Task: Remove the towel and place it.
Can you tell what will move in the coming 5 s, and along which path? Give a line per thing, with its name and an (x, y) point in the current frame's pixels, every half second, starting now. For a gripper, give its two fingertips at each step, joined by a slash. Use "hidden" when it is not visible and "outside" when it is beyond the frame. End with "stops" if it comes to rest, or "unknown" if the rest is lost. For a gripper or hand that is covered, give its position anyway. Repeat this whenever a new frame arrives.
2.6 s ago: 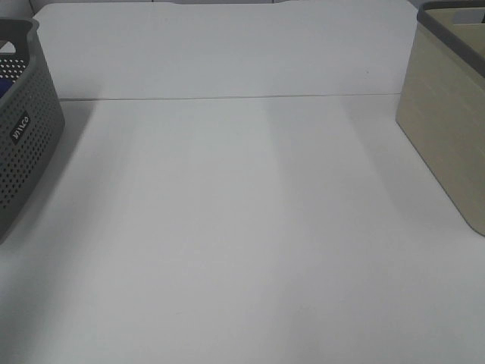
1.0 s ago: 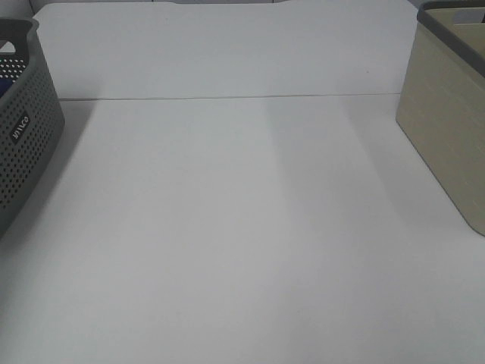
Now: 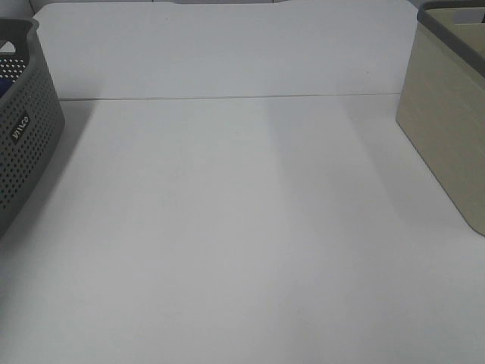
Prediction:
blue towel: (4, 87) (4, 87) (4, 87) (4, 87) (4, 86) (3, 85) (33, 68) (72, 54) (96, 60) (114, 64) (119, 65)
right gripper: outside outside outside outside outside outside outside (436, 139)/(436, 151) (334, 93)/(334, 104) (258, 66)/(258, 76) (234, 76)/(235, 85)

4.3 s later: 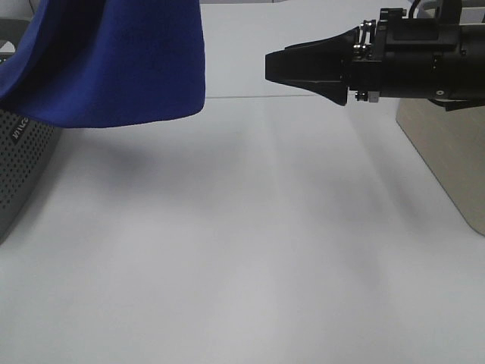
blue towel: (112, 64) (118, 65) (123, 66) (132, 64) (153, 50) (215, 68) (322, 83) (297, 96) (267, 102) (248, 85) (235, 58)
right gripper: (266, 62)/(266, 73) (242, 72)/(242, 82) (218, 82)/(219, 91) (210, 84)/(211, 91) (264, 51)/(267, 59) outside outside outside outside outside outside

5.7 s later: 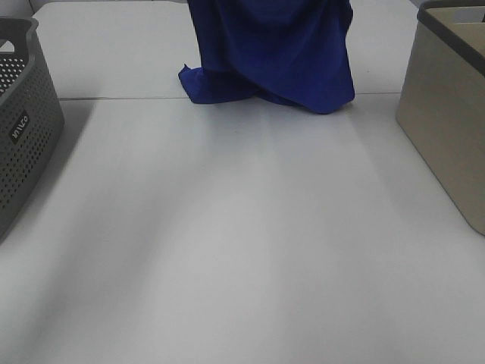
blue towel: (273, 53) (263, 71) (254, 89) (248, 123) (241, 166) (239, 213) (240, 255) (246, 259) (246, 259) (246, 260) (242, 260)
left gripper: outside outside (130, 88)/(136, 86) (105, 137)/(111, 135) (72, 233)/(80, 230) outside outside outside outside outside outside
right gripper: outside outside (369, 77)/(374, 80) (378, 124)/(384, 127) (394, 190)/(401, 194) (409, 277)/(418, 281) (421, 358)/(432, 362) outside outside outside outside

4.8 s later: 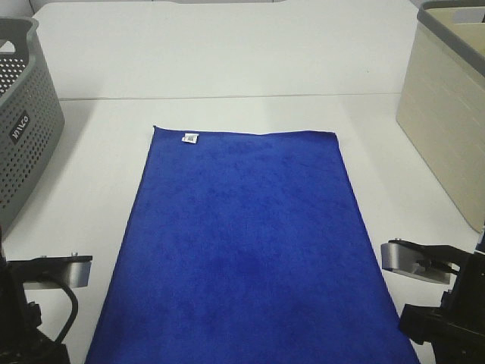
blue towel: (247, 261) (234, 258) stops
left gripper: outside outside outside outside outside (44, 176)/(95, 173) (92, 142)/(135, 139) (123, 146)/(161, 141) (133, 147)/(168, 142) (133, 146)/(168, 142) (137, 146)/(171, 142)
right gripper: outside outside outside (413, 346)/(453, 346) (374, 224)/(410, 227) (353, 132)/(380, 143) (353, 105)/(375, 121) (352, 112)/(377, 125) (350, 133)/(380, 136) (335, 144)/(364, 145) (325, 155)/(351, 152)

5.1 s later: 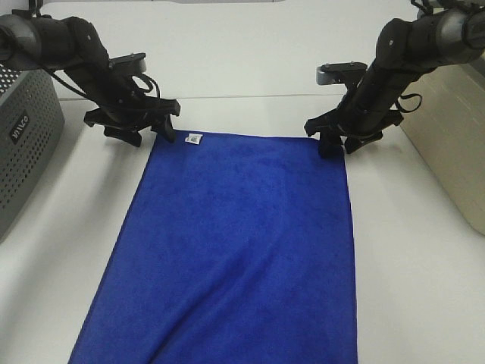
blue towel: (231, 258) (231, 258) (231, 258) (237, 255) (246, 245) (242, 238) (244, 237) (242, 238) stops
left gripper: (138, 146)/(172, 142) (148, 146)/(173, 145) (167, 149)/(171, 148) (170, 145)/(174, 144) (167, 126)/(171, 124) (163, 104)/(167, 102) (165, 101)/(170, 99) (170, 102)/(174, 99) (171, 102)/(175, 100) (170, 104)/(176, 102) (167, 99)/(176, 99)
right gripper: (324, 156)/(349, 152) (332, 155)/(350, 152) (337, 155)/(342, 155) (336, 137)/(340, 138) (335, 108)/(339, 109) (331, 99)/(335, 101) (323, 95)/(328, 97) (322, 100)/(326, 101) (323, 102)/(328, 103) (321, 106)/(328, 108) (318, 98)/(327, 99)

